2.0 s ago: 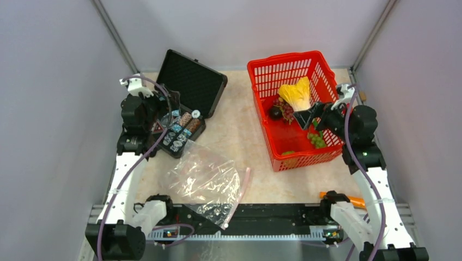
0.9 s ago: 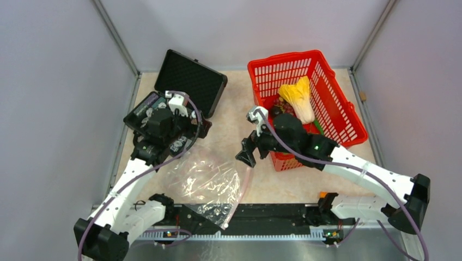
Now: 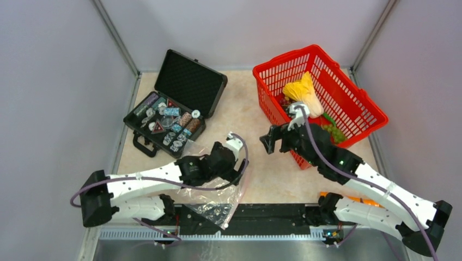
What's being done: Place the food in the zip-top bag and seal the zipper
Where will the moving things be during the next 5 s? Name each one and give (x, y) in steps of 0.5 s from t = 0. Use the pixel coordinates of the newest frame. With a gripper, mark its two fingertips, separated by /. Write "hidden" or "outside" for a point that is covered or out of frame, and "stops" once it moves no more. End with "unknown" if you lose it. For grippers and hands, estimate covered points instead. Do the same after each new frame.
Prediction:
clear zip-top bag: (206, 182) (206, 182) (206, 182) (204, 174) (202, 156) (200, 145) (201, 152) (201, 156) (201, 156) (205, 156) (209, 151)
robot's left gripper: (224, 161)/(242, 173) (230, 189)/(247, 200) (233, 191)/(243, 198) (234, 191)/(234, 191) (224, 160)/(224, 160) (218, 138)/(218, 138) (222, 133)/(222, 133) (223, 133)/(223, 133) (223, 132)/(223, 132) (222, 134)/(228, 135) (226, 139)/(236, 142)
robot's right gripper: (262, 136)/(281, 129) (278, 119)/(297, 118) (278, 121)/(298, 121) (281, 122)/(300, 122) (265, 130)/(282, 125) (235, 139)/(251, 136) (227, 132)/(237, 131) (231, 122)/(245, 121) (231, 129)/(240, 128) (233, 131)/(233, 131) (235, 127)/(235, 127)

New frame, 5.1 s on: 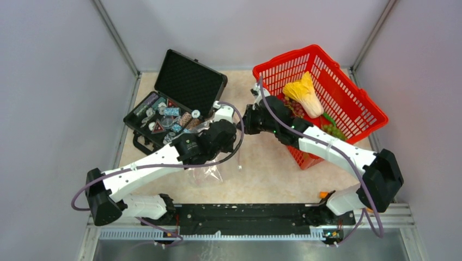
clear zip-top bag: (210, 150) (210, 133) (209, 127) (208, 127) (207, 127) (207, 127) (207, 127) (208, 127) (209, 128) (212, 129) (214, 130)
yellow napa cabbage: (305, 95) (305, 95) (305, 95) (305, 95) (305, 97) (304, 96) (303, 96) (303, 85) (302, 70) (274, 76) (256, 79)
robot's left gripper: (227, 139)/(232, 140) (214, 129)/(214, 129) (214, 123)/(214, 123) (217, 123)/(217, 123) (220, 124)/(220, 124) (220, 126)/(220, 126) (219, 126)/(219, 126) (219, 126)/(219, 126) (222, 126)/(222, 126) (230, 124)/(230, 124) (230, 121)/(230, 121)
robot's right gripper: (237, 126)/(237, 126) (244, 122)/(244, 122) (235, 116)/(247, 112) (287, 78)/(305, 79) (295, 82)/(314, 81) (294, 87)/(311, 81) (299, 84)/(300, 84) (311, 71)/(312, 71) (311, 62)/(312, 62) (272, 73)/(272, 73) (268, 78)/(268, 78)

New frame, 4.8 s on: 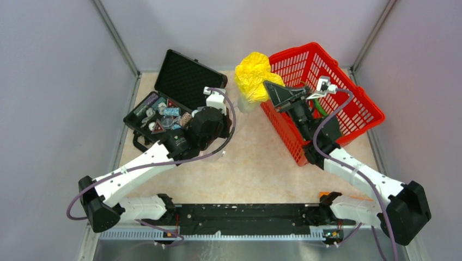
clear zip-top bag: (214, 130) (214, 130) (222, 126) (221, 121) (218, 119) (214, 120) (213, 123) (213, 123) (214, 117) (216, 110) (214, 107)
yellow napa cabbage: (255, 80) (257, 76) (251, 82) (248, 86) (239, 90) (227, 98) (220, 121) (217, 124) (218, 122) (218, 119) (214, 118)
robot's left gripper: (231, 121)/(231, 121) (230, 119)/(230, 119) (230, 114)/(230, 114) (222, 108)/(222, 108) (225, 107)/(225, 107) (216, 100)/(216, 100) (213, 102)/(213, 102) (213, 103)/(213, 103) (206, 104)/(206, 104) (194, 105)/(194, 105) (197, 94)/(197, 94)
robot's right gripper: (266, 80)/(266, 80) (269, 77)/(270, 77) (262, 82)/(262, 82) (261, 87)/(261, 87) (252, 86)/(252, 86) (234, 94)/(239, 91) (238, 93)/(250, 86) (238, 113)/(250, 109) (238, 109)/(239, 109) (229, 92)/(229, 92) (233, 86)/(233, 86)

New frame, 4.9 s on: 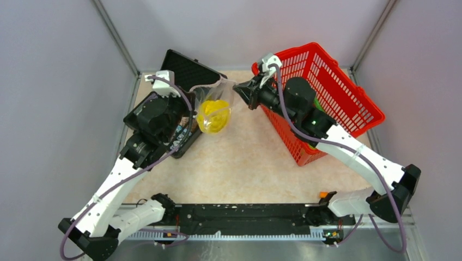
clear zip-top bag: (214, 105) (217, 119) (221, 132) (224, 132) stops
yellow napa cabbage: (214, 116) (216, 132) (220, 144) stops
red grape bunch: hidden hidden hidden (293, 107) (293, 107) (293, 107) (293, 106) (294, 104) (297, 92) (296, 83) (263, 107)
robot's left gripper: (195, 92)/(195, 92) (204, 101)/(204, 101) (211, 114)/(211, 114) (218, 113)/(218, 113) (220, 113)/(220, 113) stops
robot's right gripper: (234, 86)/(234, 86) (239, 101)/(239, 101) (241, 108)/(252, 104) (274, 83)/(293, 78) (296, 90)/(312, 90) (289, 104)/(304, 100) (289, 108)/(301, 104) (294, 110)/(295, 110) (304, 100)/(305, 100) (299, 86)/(300, 86) (251, 118)/(251, 117)

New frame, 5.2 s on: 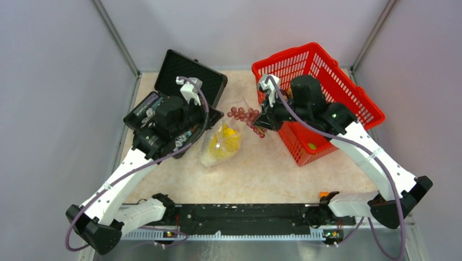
red grape bunch: (248, 119) (246, 120) (247, 118) (244, 120) (236, 125) (235, 128) (236, 129) (237, 131) stops
robot's left gripper: (223, 113)/(223, 113) (231, 118)/(231, 118) (241, 124)/(241, 124) (238, 121)/(238, 121) (226, 114)/(226, 114) (220, 111)/(220, 111) (221, 112)/(221, 112) stops
robot's right gripper: (254, 122)/(254, 121) (251, 124)/(252, 124) (250, 117)/(250, 116) (243, 120)/(244, 120) (236, 115)/(248, 106) (278, 86)/(298, 82) (305, 90)/(319, 91) (284, 100)/(301, 101) (279, 110)/(292, 110) (290, 113)/(290, 113) (287, 104)/(300, 105)

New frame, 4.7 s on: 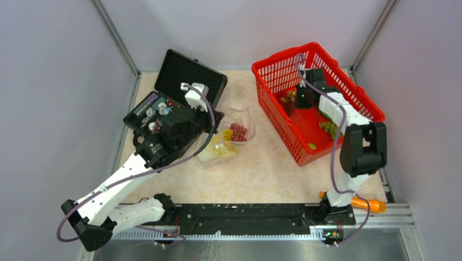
red grape bunch: (238, 133) (238, 133) (238, 133) (238, 133) (238, 133) (238, 134) (238, 134) (238, 135) (238, 135) (238, 131) (238, 123)
dark round fruit: (287, 112) (287, 112) (287, 113) (288, 113) (291, 111) (295, 108) (294, 90) (262, 109) (240, 124) (227, 127) (215, 127)
robot's left gripper: (223, 114)/(223, 114) (224, 114)/(224, 114) (224, 114)/(224, 114) (223, 114)/(223, 114) (223, 114)/(223, 114) (224, 114)/(224, 114) (225, 114)/(225, 114) (226, 115)/(226, 115) (228, 115)/(228, 115) (226, 113)/(226, 113) (209, 107)/(209, 107)
robot's right gripper: (295, 107)/(295, 107) (281, 114)/(296, 113) (281, 128)/(292, 126) (281, 128)/(289, 127) (284, 125)/(292, 125) (293, 113)/(301, 113) (298, 91)/(307, 90) (266, 117)/(269, 111) (242, 131)/(246, 124) (226, 131)/(230, 123) (221, 126)/(230, 111)

